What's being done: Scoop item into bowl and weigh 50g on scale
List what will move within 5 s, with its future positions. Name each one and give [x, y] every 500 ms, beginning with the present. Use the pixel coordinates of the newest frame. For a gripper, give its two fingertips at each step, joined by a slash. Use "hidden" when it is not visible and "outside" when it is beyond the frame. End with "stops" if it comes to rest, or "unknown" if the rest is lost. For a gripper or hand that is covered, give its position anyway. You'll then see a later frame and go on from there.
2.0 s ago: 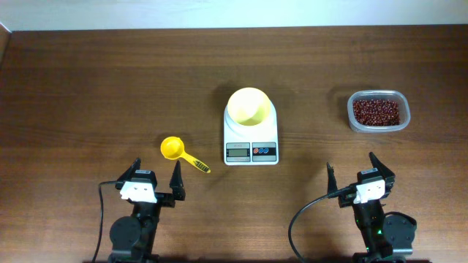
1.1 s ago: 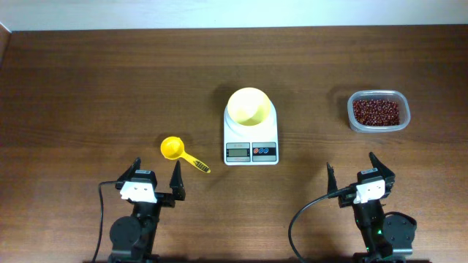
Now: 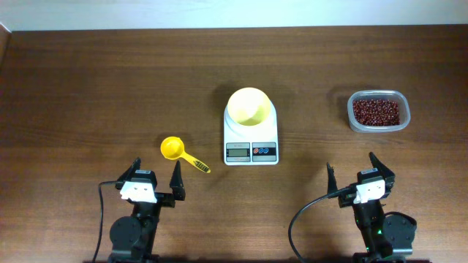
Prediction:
robot's left gripper: [140, 159]/[178, 162] [138, 156]/[177, 159] [116, 150]/[159, 149] [111, 129]/[155, 125] [119, 105]/[161, 102] [150, 128]/[186, 129] [158, 148]/[188, 131] [147, 169]/[168, 140] [156, 168]/[171, 148] [161, 164]/[170, 151] [165, 161]/[167, 159]

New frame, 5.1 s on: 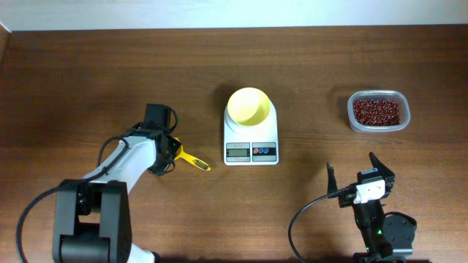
yellow measuring scoop: [181, 153] [183, 138] [191, 135] [212, 137] [230, 139] [232, 137] [233, 136] [233, 136] [233, 135] [237, 136] [244, 137]
robot's left gripper: [167, 159]/[167, 159] [167, 140]/[167, 140] [177, 139]/[177, 139] [193, 133]/[193, 133] [215, 145]/[215, 145] [216, 145]/[216, 145] [217, 143]/[217, 143] [218, 142]/[218, 142] [219, 141]/[219, 141] [225, 141]/[225, 141] [230, 143]/[230, 143]
robot's right gripper: [329, 163]/[368, 153] [329, 163]/[368, 153] [329, 163]/[368, 153] [329, 163]/[368, 153] [329, 163]/[368, 153] [318, 168]/[354, 154] [330, 158]/[333, 166] [327, 160]/[339, 163] [311, 135]/[330, 143] [292, 148]/[299, 148] [263, 151]/[271, 146]

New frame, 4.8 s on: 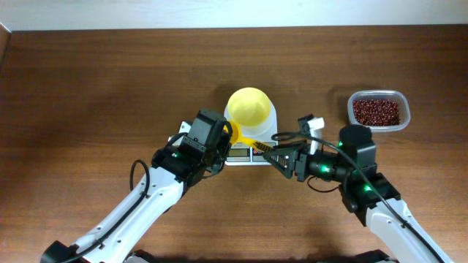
yellow measuring scoop: [239, 137] [251, 138] [259, 140] [261, 140] stops
robot's left gripper: [226, 142]/[226, 142] [235, 144]/[235, 144] [245, 145]/[245, 145] [248, 145]/[248, 145] [248, 145]/[248, 145] [249, 144]/[249, 144] [248, 145]/[248, 145] [248, 146]/[248, 146] [248, 146]/[248, 146] [246, 152]/[250, 144] [240, 164]/[256, 133]

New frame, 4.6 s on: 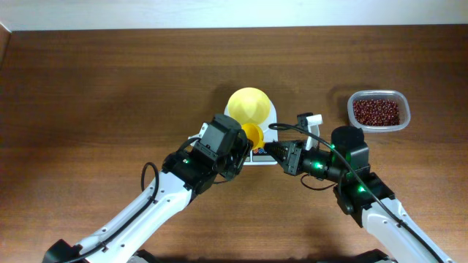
yellow measuring scoop: [262, 140] [263, 139] [263, 137] [264, 137] [264, 137] [265, 136] [267, 134] [275, 120] [290, 107] [295, 107] [301, 105]
robot's left gripper: [245, 154]/[251, 142] [240, 164]/[256, 133] [242, 157]/[259, 127] [226, 127]/[253, 112] [193, 119]/[222, 103] [171, 121]/[201, 101] [160, 138]/[193, 119] [184, 126]/[221, 135] [191, 138]/[223, 157] [222, 144]/[244, 172] [239, 152]/[239, 152]
robot's right gripper: [266, 146]/[266, 146] [266, 146]/[266, 146] [267, 144]/[267, 144] [268, 142]/[268, 142] [268, 143]/[268, 143] [269, 142]/[270, 142] [272, 139]/[272, 139] [272, 130]/[272, 130] [300, 114]/[300, 114] [301, 117]/[302, 117] [306, 114]/[306, 114]

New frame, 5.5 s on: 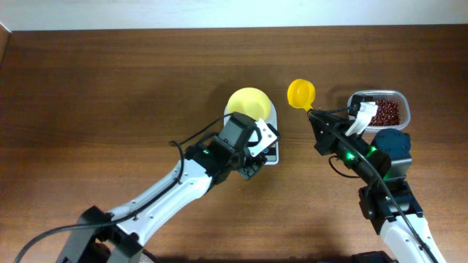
yellow measuring scoop: [306, 103] [320, 97] [322, 96] [322, 96] [322, 96] [322, 96] [322, 96] [333, 75] [333, 72] stops
robot's left gripper: [260, 153]/[260, 153] [255, 145]/[255, 145] [255, 149]/[255, 149] [256, 149]/[256, 149] [257, 148]/[257, 148] [259, 148]/[259, 148] [252, 153]/[252, 153] [190, 117]/[190, 117] [200, 106]/[200, 106] [250, 141]/[250, 141] [258, 148]/[258, 148]
robot's right gripper: [311, 111]/[311, 111] [323, 105]/[323, 105] [325, 105]/[325, 105] [325, 105]/[325, 105] [325, 105]/[325, 105] [325, 105]/[325, 105] [325, 105]/[325, 105] [334, 87]/[334, 87] [334, 78]/[334, 78] stops

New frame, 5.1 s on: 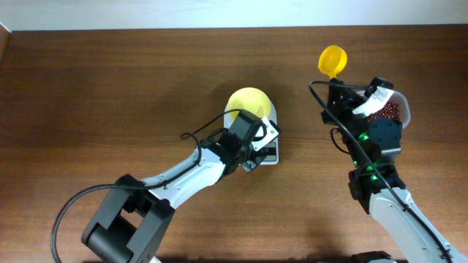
robot's left gripper: [258, 147]/[258, 147] [257, 151]/[257, 151] [258, 149]/[258, 149] [258, 149]/[258, 149] [257, 145]/[257, 145] [214, 112]/[214, 112] [168, 90]/[168, 90] [235, 124]/[235, 124] [255, 143]/[255, 143] [256, 149]/[256, 149] [258, 149]/[258, 149]

